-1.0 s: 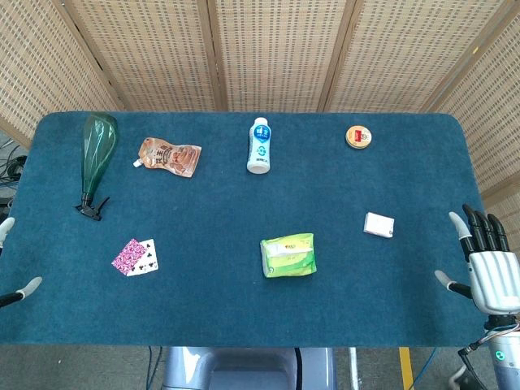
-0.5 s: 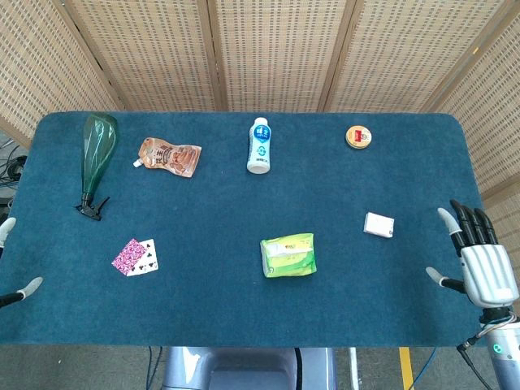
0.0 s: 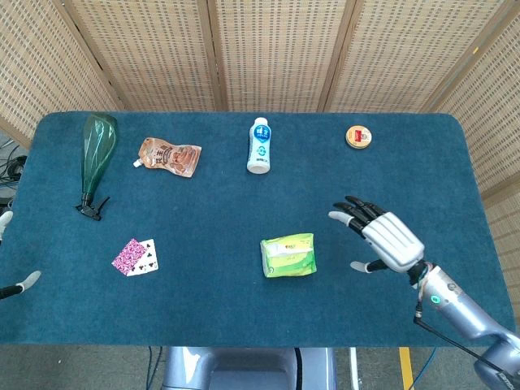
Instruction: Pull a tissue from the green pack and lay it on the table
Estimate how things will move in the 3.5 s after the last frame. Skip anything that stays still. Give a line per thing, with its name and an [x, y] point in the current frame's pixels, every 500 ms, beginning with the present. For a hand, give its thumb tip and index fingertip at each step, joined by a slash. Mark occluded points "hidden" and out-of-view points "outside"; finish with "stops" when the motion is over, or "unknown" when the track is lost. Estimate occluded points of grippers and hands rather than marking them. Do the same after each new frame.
white tissue: [287, 249] [287, 249] [287, 249] [287, 241] [292, 213] [306, 171] [301, 186] [301, 203]
left robot hand: [40, 272]/[11, 212] [37, 269]/[9, 209] [36, 268]/[7, 208] [36, 267]/[6, 207] [35, 268]/[6, 207] [34, 265]/[6, 204] stops
right robot hand: [351, 264]/[329, 214] [312, 268]/[288, 232] [294, 253]/[287, 240] [291, 240]/[288, 232] [302, 201]/[302, 194] [314, 155]/[315, 150] [310, 196]/[302, 171] [323, 196]/[313, 141]

